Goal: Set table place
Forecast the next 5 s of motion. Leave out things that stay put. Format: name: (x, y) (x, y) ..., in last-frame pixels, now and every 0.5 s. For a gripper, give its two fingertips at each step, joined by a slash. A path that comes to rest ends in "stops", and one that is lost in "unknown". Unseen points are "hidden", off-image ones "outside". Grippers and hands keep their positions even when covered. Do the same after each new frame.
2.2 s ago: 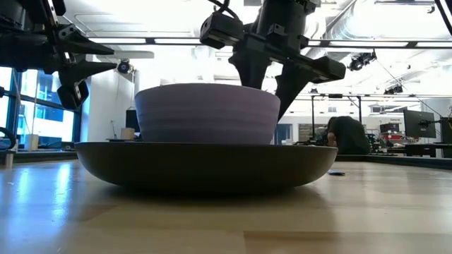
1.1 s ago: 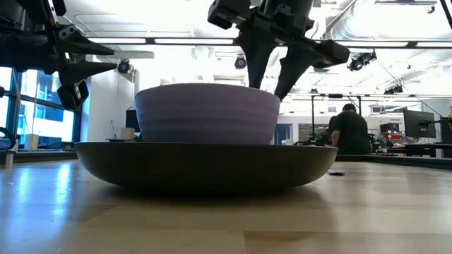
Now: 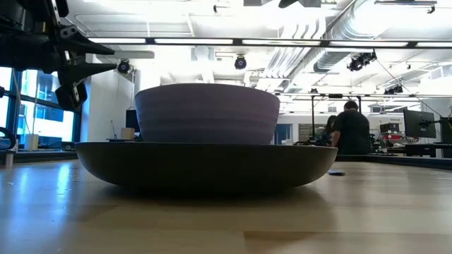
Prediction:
robot's left gripper: (117, 65)/(115, 54) (117, 65)/(115, 54) (117, 65)/(115, 54) (118, 72)/(117, 62) (120, 105)/(122, 96) (132, 71)/(133, 63) (132, 70)/(133, 61) (132, 70)/(133, 61) (132, 69)/(132, 60) (139, 69)/(139, 60) (154, 107)/(158, 102)
robot's right gripper: outside/(280, 7) outside outside outside outside outside/(314, 9) outside/(314, 8) outside/(311, 11) (312, 11)/(312, 26) stops

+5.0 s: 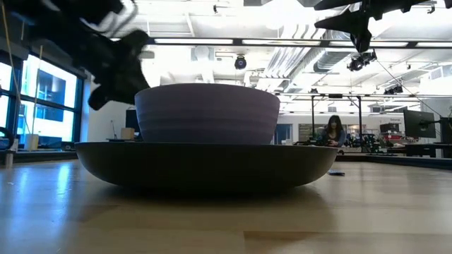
robot's left gripper: (154, 107)/(158, 102) (164, 130)/(169, 126) (161, 139)/(165, 137) (157, 155)/(162, 154) (161, 155)/(165, 154) (163, 154)/(167, 153) (160, 158)/(164, 157) (170, 153)/(174, 152) (164, 160)/(168, 160) (163, 163)/(166, 163) (165, 164)/(169, 164)

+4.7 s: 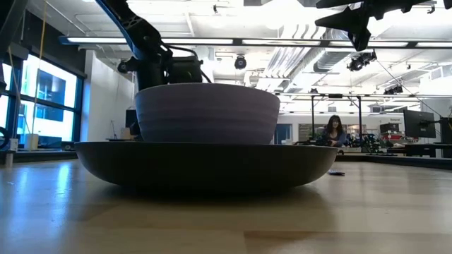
robot's left gripper: (161, 166)/(165, 165) (166, 164)/(167, 163) (165, 164)/(166, 164) (165, 164)/(165, 164) (163, 164)/(166, 164) (162, 169)/(165, 169) (161, 170)/(162, 170) (164, 164)/(164, 164) (159, 161)/(159, 161) (158, 145)/(158, 145) (148, 134)/(148, 134)

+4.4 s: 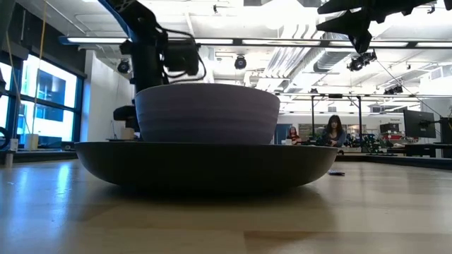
metal fork: hidden hidden hidden (85, 126) (69, 128) (59, 131) (55, 132) (53, 132) (54, 139) (54, 147) (53, 153)
robot's left gripper: (159, 150)/(159, 150) (150, 134)/(150, 134) (135, 133)/(135, 133) (111, 130)/(111, 130) (84, 128)/(84, 128) (69, 136)/(69, 136) (65, 136)/(65, 136) (63, 136)/(63, 136) (68, 139)/(68, 139) (66, 158)/(66, 158) (67, 157)/(67, 157)
robot's right gripper: (316, 13)/(315, 27) (317, 14)/(316, 27) (318, 12)/(316, 26) (319, 10)/(317, 24) (320, 8)/(318, 23) (321, 6)/(319, 22) outside/(328, 8) stops

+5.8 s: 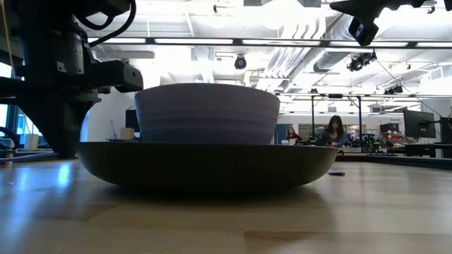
metal fork: (52, 155) (51, 174) stops
robot's left gripper: (67, 158)/(67, 158) (68, 175)/(68, 175) (66, 175)/(66, 175) (64, 175)/(71, 175) (65, 175)/(72, 174) (67, 170)/(74, 169) (66, 170)/(73, 169) (71, 169)/(78, 168) (70, 169)/(77, 169) (74, 153)/(80, 152) (108, 68)/(114, 67)

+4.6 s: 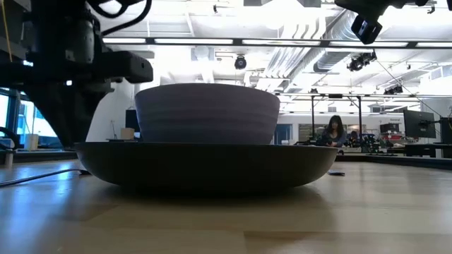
robot's left gripper: (72, 147)/(79, 147) (123, 43)/(129, 42) outside outside (115, 6)/(118, 4) (104, 123)/(109, 121) (92, 125)/(97, 123) (86, 124)/(91, 122) (75, 126)/(80, 124) (77, 126)/(81, 124) (95, 83)/(97, 81)
robot's right gripper: outside/(335, 2) outside/(337, 1) outside/(336, 3) (328, 0)/(326, 17) (322, 2)/(319, 20) outside/(326, 11) stops

